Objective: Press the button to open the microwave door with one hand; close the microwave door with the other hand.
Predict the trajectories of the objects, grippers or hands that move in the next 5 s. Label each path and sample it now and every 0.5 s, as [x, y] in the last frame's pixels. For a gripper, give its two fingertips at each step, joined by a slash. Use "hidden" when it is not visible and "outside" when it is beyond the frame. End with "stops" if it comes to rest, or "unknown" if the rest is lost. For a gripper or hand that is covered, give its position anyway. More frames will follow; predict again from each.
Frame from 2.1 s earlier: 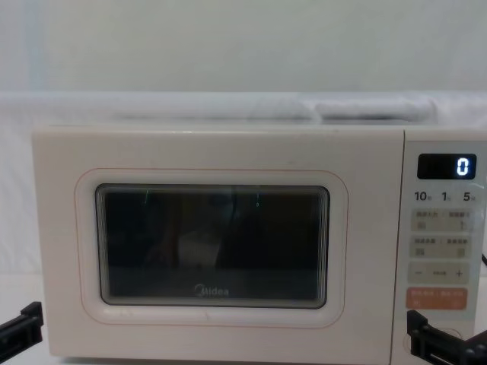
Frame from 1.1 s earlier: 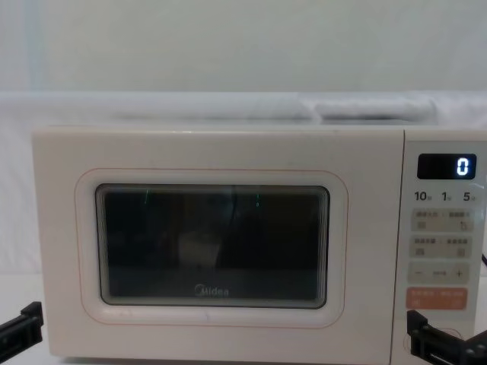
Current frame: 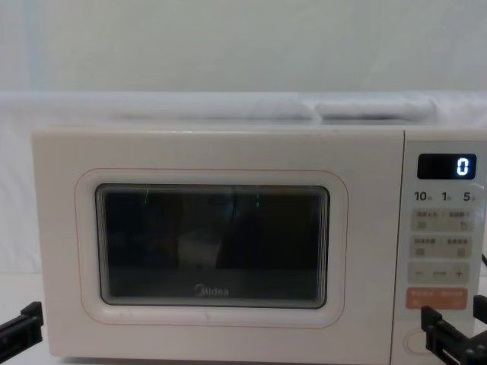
right gripper: [426, 313]/[479, 302] [442, 312]/[471, 306] [454, 312]/[464, 309] [454, 312]/[464, 309] [456, 315]/[466, 313] [458, 324]/[468, 323] [446, 343]/[455, 342] [437, 349]/[447, 348] [433, 341]/[442, 341] [429, 335]/[438, 335] [426, 335]/[435, 335]

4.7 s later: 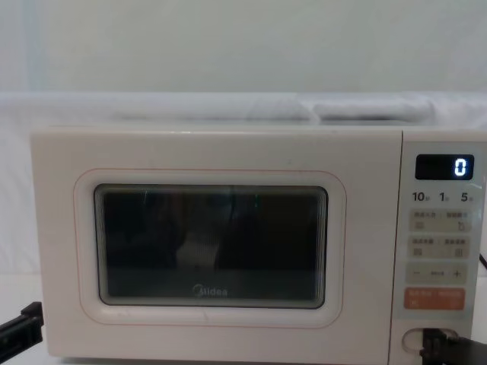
cream microwave door: [218, 245] [221, 252] [195, 266] [101, 281] [26, 283] [39, 283] [44, 283] stops
right gripper: [427, 335]/[436, 335] [425, 335]/[435, 335] [431, 335]/[440, 335] [448, 333]/[458, 333] [460, 330]/[471, 329] [457, 327]/[472, 325] [445, 326]/[479, 321] [432, 330]/[485, 327] [426, 331]/[485, 329] stops

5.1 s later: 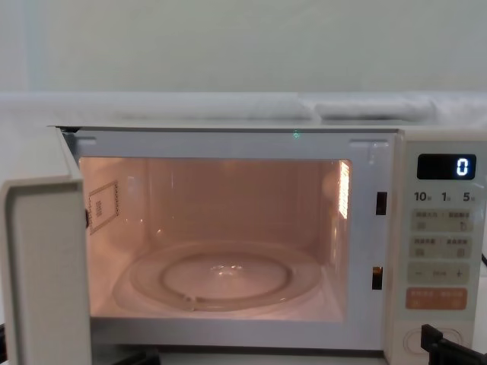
left gripper: [37, 308]/[0, 303] [37, 308]/[0, 303] [37, 308]/[0, 303] [37, 308]/[0, 303] [30, 300]/[0, 294] [9, 289]/[0, 284] outside outside outside outside [7, 184]/[0, 180]

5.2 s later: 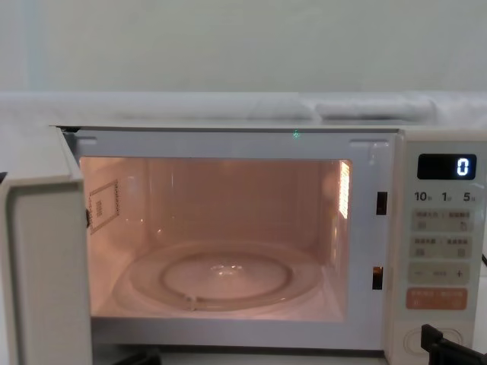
cream microwave door: [44, 283] [155, 278] [202, 271] [218, 262] [222, 256] [222, 250] [221, 247] stops
left gripper: [7, 184]/[0, 180] [85, 179]/[76, 176] [141, 176]/[132, 173] [183, 171]/[174, 168] [208, 167]/[200, 165] [213, 168]/[204, 165] [210, 169]/[202, 166] [209, 170]/[200, 168] [207, 171]/[198, 169] [189, 176]/[180, 173] [142, 189]/[128, 186]

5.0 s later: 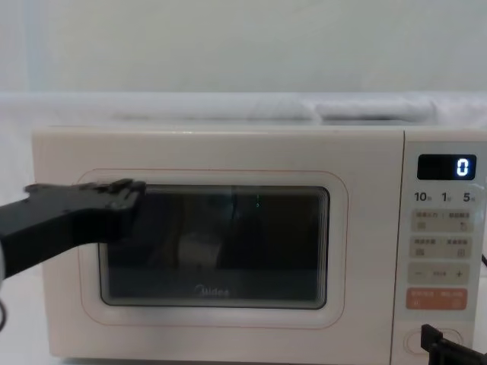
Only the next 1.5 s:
left gripper: [142, 189]/[128, 186] [87, 253]/[42, 245] [62, 310]/[0, 303] [59, 333]/[0, 328]

